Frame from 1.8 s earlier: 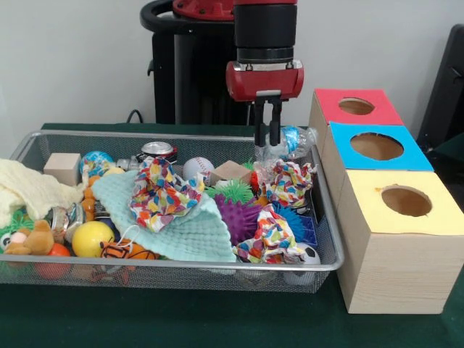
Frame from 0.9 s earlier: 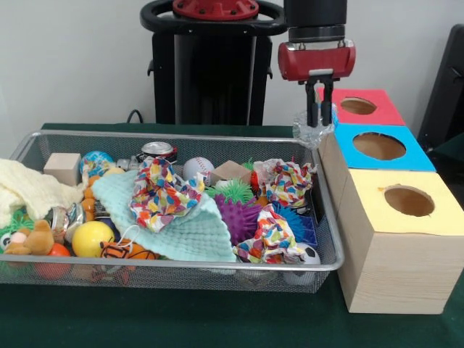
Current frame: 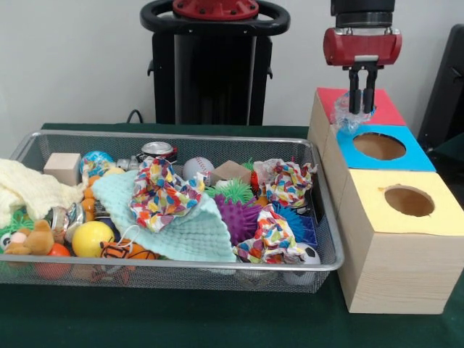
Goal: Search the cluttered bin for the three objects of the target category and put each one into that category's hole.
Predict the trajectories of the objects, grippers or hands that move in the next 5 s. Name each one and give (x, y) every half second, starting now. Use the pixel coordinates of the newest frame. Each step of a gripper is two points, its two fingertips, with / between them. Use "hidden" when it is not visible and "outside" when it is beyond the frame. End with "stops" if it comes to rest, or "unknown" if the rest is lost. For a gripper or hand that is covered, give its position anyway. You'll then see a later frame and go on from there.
clear plastic bottle with blue label: (353, 112) (348, 108) (340, 109) (342, 108) (355, 106) (365, 115) (378, 127) (381, 135) (382, 137) (382, 137) (376, 136)
gripper: (358, 112)/(357, 112) (340, 113)/(339, 113) (321, 117)/(320, 117) (329, 116)/(328, 116) (338, 112)/(337, 112) (349, 121)/(348, 122) (358, 136)/(357, 136) (359, 144)/(358, 144) (359, 149)/(358, 149) (360, 150)/(359, 150) (348, 147)/(347, 147)

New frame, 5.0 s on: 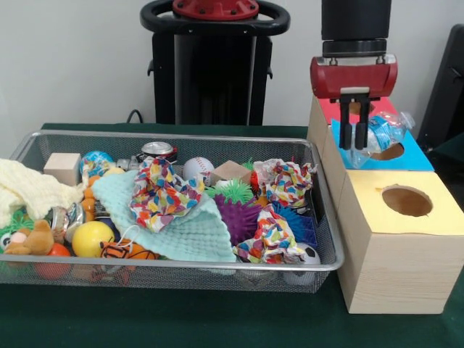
clear plastic bottle with blue label: (376, 136) (381, 109) (391, 96) (405, 94) (415, 77) (366, 134) (300, 203) (293, 210) stops
gripper: (349, 148)/(348, 148) (350, 118)/(350, 118) (364, 92)/(364, 92) (385, 78)/(385, 78) (409, 45)/(409, 45) outside outside outside (240, 36)/(240, 36) (191, 120)/(191, 120) (240, 139)/(240, 139)

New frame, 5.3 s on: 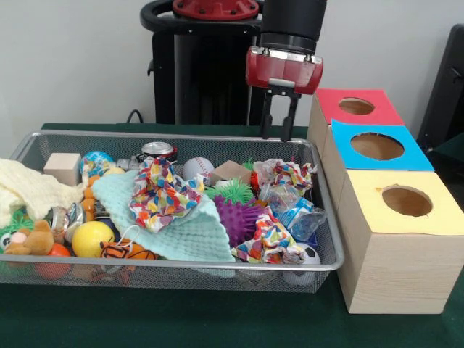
gripper: (270, 138)/(268, 138) (289, 147)/(261, 143) (287, 157)/(259, 153) (291, 169)/(264, 166) (298, 187)/(272, 185) (296, 206)/(271, 204) (295, 217)/(269, 215) (294, 222)/(269, 220) (305, 216)/(278, 215) (309, 204)/(282, 203) (308, 202)/(282, 201)

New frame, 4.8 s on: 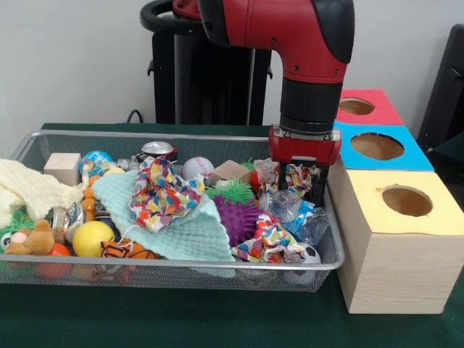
gripper: (308, 202)/(282, 201) (308, 202)/(282, 201) (308, 200)/(282, 198) (309, 190)/(281, 184) (313, 163)/(287, 156) (303, 154)/(280, 147) (295, 169)/(274, 161) (297, 184)/(276, 176) (302, 190)/(281, 182) (307, 194)/(286, 186) (308, 193)/(287, 185)

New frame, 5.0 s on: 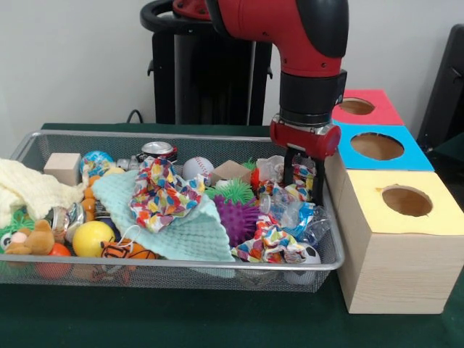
gripper: (308, 193)/(287, 185) (311, 196)/(289, 188) (304, 201)/(282, 193) (295, 206)/(274, 198) (297, 214)/(276, 206) (298, 215)/(277, 208) (307, 211)/(284, 204) (323, 198)/(298, 192) (324, 188)/(297, 182) (315, 186)/(289, 180) (306, 188)/(281, 182)

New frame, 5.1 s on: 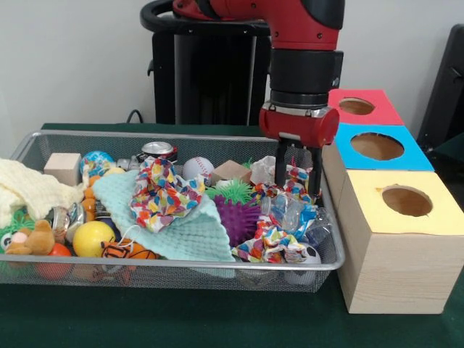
clear plastic bottle with blue label: (297, 218) (296, 218) (295, 220) (295, 221) (298, 219) (312, 206) (323, 183) (335, 173) (330, 160) (326, 143) (339, 117)
gripper: (305, 190)/(280, 184) (291, 205)/(268, 198) (290, 216)/(267, 209) (284, 217)/(274, 214) (285, 215)/(275, 212) (305, 198)/(293, 196) (316, 171)/(303, 169) (330, 158)/(316, 156) (319, 153)/(306, 151) (319, 130)/(307, 129) (331, 103)/(318, 102)

